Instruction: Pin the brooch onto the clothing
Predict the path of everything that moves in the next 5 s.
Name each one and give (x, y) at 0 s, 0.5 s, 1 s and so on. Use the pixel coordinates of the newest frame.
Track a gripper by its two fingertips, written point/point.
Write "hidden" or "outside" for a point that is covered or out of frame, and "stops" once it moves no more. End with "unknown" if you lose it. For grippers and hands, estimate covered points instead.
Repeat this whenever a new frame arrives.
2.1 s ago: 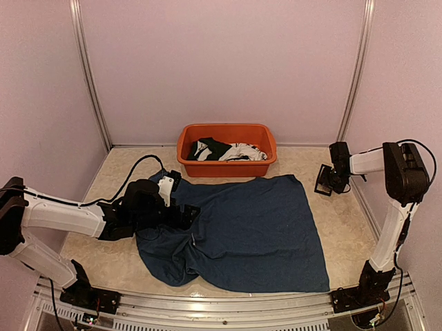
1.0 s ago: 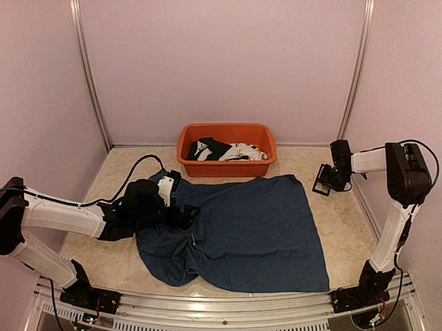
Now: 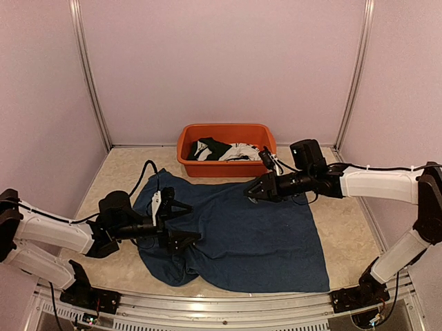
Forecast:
round white brooch: (253, 199) (240, 217) (236, 226) (235, 228) (234, 229) (233, 229) (232, 230) (232, 230) (230, 230) (228, 229) (227, 223)
robot's left gripper: (193, 208)/(200, 235) (210, 188)/(207, 223) (221, 201)/(212, 229) (227, 210)/(219, 228) (230, 219)/(222, 232) (232, 220)/(226, 230) (231, 223)/(229, 227) (231, 225)/(229, 228) (227, 230)/(226, 231) (225, 228)/(224, 229) (225, 225)/(224, 226)
robot's right gripper: (245, 193)/(251, 195) (230, 211)/(233, 211) (225, 220)/(228, 220) (224, 222)/(227, 221) (223, 223)/(226, 223) (223, 223)/(226, 223) (223, 223)/(226, 224) (222, 221)/(226, 221) (226, 180)/(244, 180) (231, 103)/(254, 121) (231, 115)/(256, 131)

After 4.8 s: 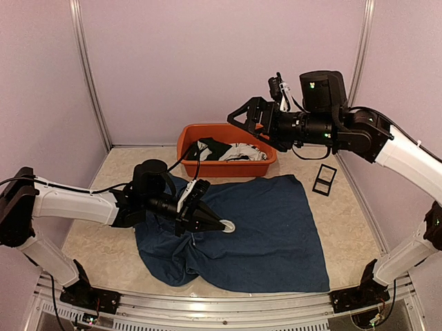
round white brooch: (227, 226) (228, 216) (229, 205) (229, 197) (228, 193) (227, 189) (229, 194) (234, 204) (236, 219) (233, 228) (233, 230)
robot's left gripper: (225, 226)/(224, 227) (224, 226)/(224, 227) (226, 216)/(226, 217) (226, 191)/(226, 192) (226, 186)/(226, 187) (225, 187)/(225, 188) (224, 187)/(223, 189) (210, 190)/(210, 198) (216, 198)/(214, 210) (231, 220)/(229, 228) (233, 227)/(233, 227)
robot's right gripper: (229, 117)/(254, 133) (236, 109)/(260, 124) (258, 176)/(281, 172) (247, 197)/(261, 185) (232, 198)/(239, 187) (226, 193)/(229, 187) (226, 192)/(227, 192) (232, 189)/(232, 189) (241, 224)/(241, 224) (237, 232)/(237, 232) (237, 233)/(237, 233)

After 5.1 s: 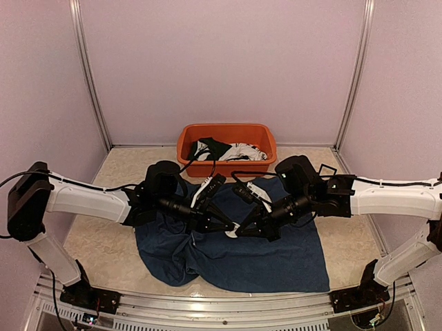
round white brooch: (233, 230) (236, 223) (240, 215) (242, 213) (241, 211) (241, 211) (241, 210) (240, 210) (238, 215) (243, 227) (242, 246)
robot's left gripper: (233, 227)/(233, 227) (228, 220)/(228, 220) (239, 211)/(239, 212) (239, 210)/(239, 210) (239, 208)/(239, 208) (238, 208)/(238, 208) (238, 207)/(238, 208) (238, 207)/(238, 207) (233, 201)/(234, 215) (211, 192)/(214, 211) (233, 220)/(228, 244)
robot's right gripper: (237, 234)/(237, 234) (249, 226)/(252, 209) (247, 220)/(252, 210) (243, 216)/(244, 210) (243, 214)/(244, 212) (242, 212)/(242, 209) (242, 213)/(242, 211) (243, 212)/(243, 210) (238, 215)/(238, 215) (247, 222)/(247, 222) (246, 248)/(246, 248)

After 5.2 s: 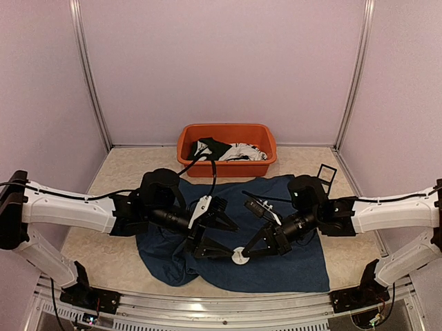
round white brooch: (240, 256) (239, 254) (239, 254) (241, 256) (242, 257) (242, 252) (251, 236) (279, 227) (292, 231) (296, 230) (298, 228)
robot's left gripper: (239, 230)/(233, 253) (243, 243)/(238, 260) (240, 249)/(238, 257) (241, 251)/(240, 255) (243, 251)/(242, 258) (248, 245)/(246, 259) (232, 217)/(235, 240) (246, 228)/(249, 248) (264, 237)/(264, 251) (267, 248)/(267, 259) (264, 254)/(264, 261)
robot's right gripper: (244, 253)/(244, 253) (241, 251)/(241, 251) (241, 252)/(241, 252) (243, 254)/(243, 254) (243, 255)/(243, 255) (244, 253)/(244, 253) (251, 232)/(252, 232) (279, 230)/(280, 230) (295, 229)/(295, 229) (298, 229)/(298, 229) (299, 227)/(299, 227)

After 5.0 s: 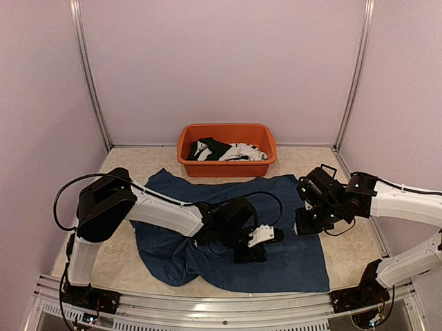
round white brooch: (298, 228) (292, 234) (287, 238) (283, 245) (280, 247) (278, 248) (276, 250) (276, 249) (276, 253) (274, 256) (273, 257)
robot's left gripper: (264, 254)/(264, 261) (265, 249)/(266, 259) (266, 253)/(266, 253) (265, 253)/(265, 253) (265, 253)/(265, 254) (267, 253)/(267, 254) (268, 253)/(268, 253) (268, 252)/(268, 252) (267, 255)/(267, 255) stops
robot's right gripper: (299, 227)/(299, 227) (293, 233)/(294, 233) (288, 236)/(289, 236) (283, 243)/(283, 243) (280, 246)/(280, 246) (278, 246)/(278, 246) (277, 248)/(277, 248) (276, 248)/(277, 248) (276, 253)/(276, 253) (275, 256)/(275, 256) (270, 256)/(271, 256)

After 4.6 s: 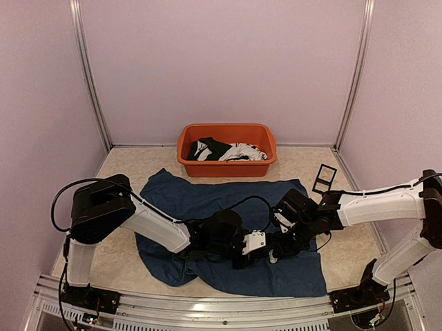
round white brooch: (274, 256) (273, 257) (272, 260) (271, 262) (271, 262) (272, 262) (273, 262) (271, 262) (268, 261) (266, 260) (265, 259)
robot's left gripper: (266, 255)/(266, 256) (266, 257)/(266, 257) (264, 245)/(266, 259) (258, 239)/(260, 262) (260, 243)/(262, 266) (259, 247)/(260, 267) (260, 250)/(261, 265) (260, 250)/(261, 267) (253, 246)/(256, 266) (254, 247)/(256, 266) (256, 254)/(257, 258)
robot's right gripper: (274, 256)/(274, 256) (271, 257)/(271, 257) (271, 260)/(272, 260) (272, 262)/(272, 261) (271, 261)/(271, 261) (271, 261)/(271, 261) (273, 262)/(273, 262) (273, 263)/(274, 263) (267, 260)/(268, 260) stops

